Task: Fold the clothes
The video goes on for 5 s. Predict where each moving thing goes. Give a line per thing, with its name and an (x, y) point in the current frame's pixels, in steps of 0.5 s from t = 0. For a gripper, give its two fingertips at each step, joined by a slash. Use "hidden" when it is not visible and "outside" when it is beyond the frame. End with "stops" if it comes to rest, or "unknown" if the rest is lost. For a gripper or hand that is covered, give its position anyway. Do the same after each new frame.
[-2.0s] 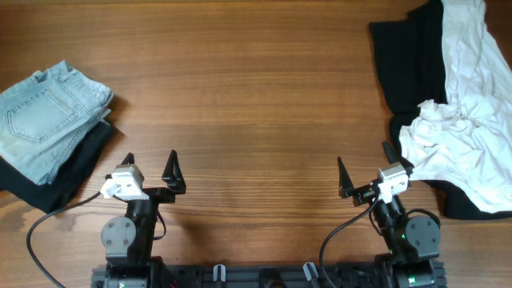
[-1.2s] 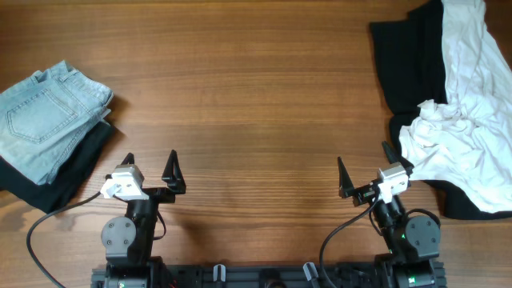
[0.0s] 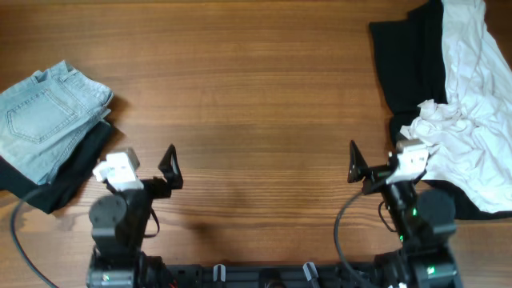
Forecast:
black polo shirt: (436, 108) (436, 108) (436, 108) (436, 108) (436, 108) (436, 108) (436, 108) (436, 108) (433, 108) (371, 111) (335, 115)
white printed T-shirt: (472, 120) (472, 120) (472, 120) (472, 120) (472, 120) (473, 120) (477, 118) (480, 116) (478, 116) (427, 127) (395, 145)
robot's left gripper: (130, 149)/(171, 145) (132, 136)/(172, 126) (133, 137)/(173, 127) (133, 137)/(173, 127) (133, 137)/(173, 127) (133, 137)/(173, 127) (133, 137)/(173, 127) (133, 137)/(173, 127) (133, 137)/(173, 127) (141, 125)/(180, 118) (187, 124)/(218, 123)
robot's right gripper: (352, 142)/(398, 136) (348, 118)/(390, 116) (395, 140)/(418, 151) (401, 132)/(426, 144) (413, 141)/(416, 143) (413, 148)/(414, 148) outside (421, 109)/(446, 121) (404, 148)/(410, 151) (271, 141)/(278, 137) (290, 116)/(324, 113)

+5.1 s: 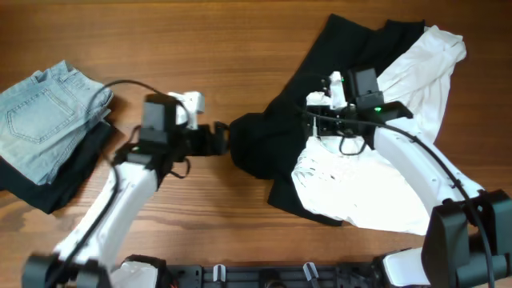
black polo shirt: (328, 116) (310, 104) (292, 92) (263, 85) (255, 84) (254, 85) (226, 92) stops
white printed T-shirt: (388, 148) (376, 144) (364, 140) (387, 137) (392, 136) (392, 136) (392, 136) (392, 136) (444, 144) (446, 147) (446, 148)
robot's left gripper: (201, 130)/(231, 131) (239, 151)/(248, 151) (194, 81)/(194, 81) (137, 46)/(172, 35) (210, 135)/(242, 125) (259, 150)/(260, 150) (162, 153)/(162, 153) (160, 150)/(160, 150) (166, 150)/(166, 150) stops
robot's right gripper: (302, 118)/(337, 117) (324, 129)/(353, 128) (399, 144)/(400, 144) (469, 111)/(484, 126) (388, 104)/(413, 112) (387, 104)/(413, 112) (382, 109)/(404, 114) (364, 114)/(372, 115) (483, 114)/(503, 130) (333, 92)/(359, 99) (323, 86)/(333, 93)

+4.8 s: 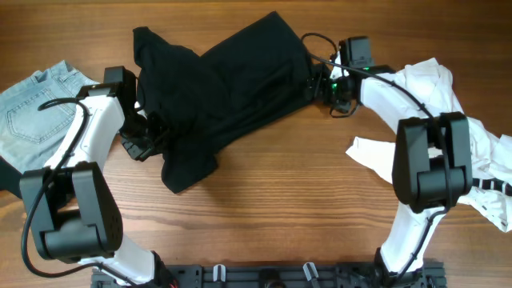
black polo shirt: (224, 94) (231, 97) (247, 101) (272, 90) (263, 73) (268, 35) (277, 22) (270, 68) (263, 102) (261, 92) (260, 90)
robot's left gripper: (166, 148)/(166, 148) (166, 148)/(166, 148) (175, 158)/(175, 158) (143, 67)/(143, 67) (90, 9)/(91, 9) outside (162, 62)/(162, 62) (181, 154)/(181, 154) (165, 130)/(165, 130) (168, 94)/(169, 94) (165, 105)/(176, 98)
robot's right gripper: (308, 87)/(331, 96) (346, 88)/(347, 88) (400, 108)/(401, 109) (430, 54)/(431, 54) (495, 3)/(496, 3) outside (409, 67)/(410, 67) (393, 150)/(394, 151) (389, 139)/(389, 139) (381, 96)/(386, 98) (375, 94)/(394, 99)

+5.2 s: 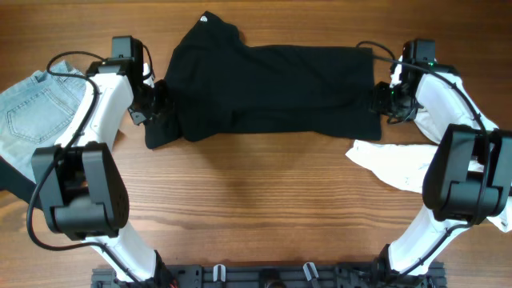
black polo shirt: (260, 90) (262, 97) (258, 107) (256, 110) (256, 111) (256, 113) (256, 114) (256, 114) (256, 122) (256, 131) (256, 139)
robot's left gripper: (161, 115)/(173, 108) (159, 135)/(168, 131) (147, 163)/(164, 154) (147, 63)/(174, 54) (184, 53)/(205, 51) (199, 62)/(199, 62) (199, 69)/(199, 69) (197, 72)/(197, 72) (187, 97)/(187, 97) (173, 146)/(188, 140) (174, 136)/(188, 130)
robot's right gripper: (376, 103)/(396, 109) (382, 124)/(383, 124) (383, 118)/(407, 127) (372, 97)/(405, 109) (368, 100)/(401, 112) (372, 66)/(405, 74) (354, 57)/(370, 61) (372, 66)/(372, 66) (390, 90)/(391, 91) (395, 107)/(412, 110) (385, 117)/(406, 122)

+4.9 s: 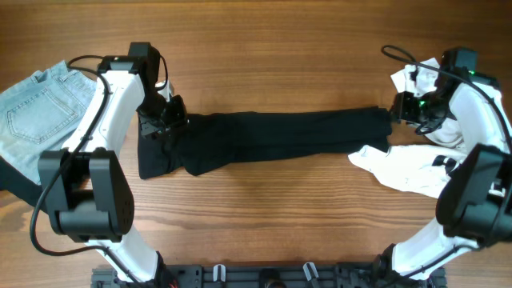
black polo shirt: (256, 139) (254, 139) (244, 140) (238, 140) (238, 140) (238, 140) (238, 140) (238, 140) (242, 140) (196, 136) (224, 132)
robot's left gripper: (174, 136)/(188, 130) (173, 135)/(189, 129) (171, 136)/(191, 128) (170, 136)/(191, 128) (160, 131)/(189, 121) (160, 148)/(191, 138) (155, 142)/(190, 134) (152, 145)/(184, 136) (173, 140)/(177, 139) (136, 122)/(142, 120) (238, 104)/(248, 105)
robot's right gripper: (391, 114)/(412, 119) (379, 125)/(379, 126) (339, 105)/(340, 105) (267, 121)/(289, 114) (274, 123)/(296, 117) (267, 119)/(290, 114) (266, 120)/(290, 114) (266, 120)/(291, 114) (274, 123)/(298, 118) (333, 91)/(364, 92) (333, 94)/(364, 95)

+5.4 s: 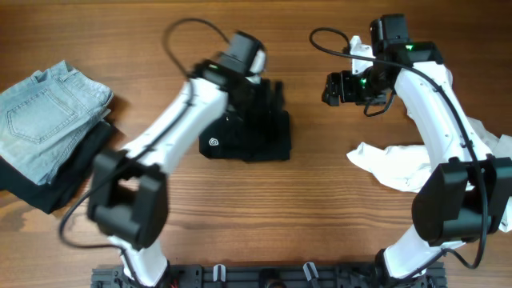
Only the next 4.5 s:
black polo shirt: (246, 128) (248, 127) (254, 128) (265, 132) (276, 137) (280, 139) (280, 141) (244, 124) (92, 67) (40, 90)
robot's left gripper: (245, 101)/(281, 100) (152, 73)/(186, 56) (162, 80)/(196, 65) (217, 95)/(248, 92) (207, 151)/(235, 147) (222, 94)/(252, 90) (262, 120)/(284, 122) (259, 109)/(260, 110) (60, 61)/(62, 60) (12, 87)/(26, 75)
robot's right gripper: (322, 97)/(353, 95) (241, 123)/(267, 112) (315, 129)/(324, 130) (329, 130)/(353, 133) (337, 103)/(365, 106) (334, 107)/(366, 112) stops

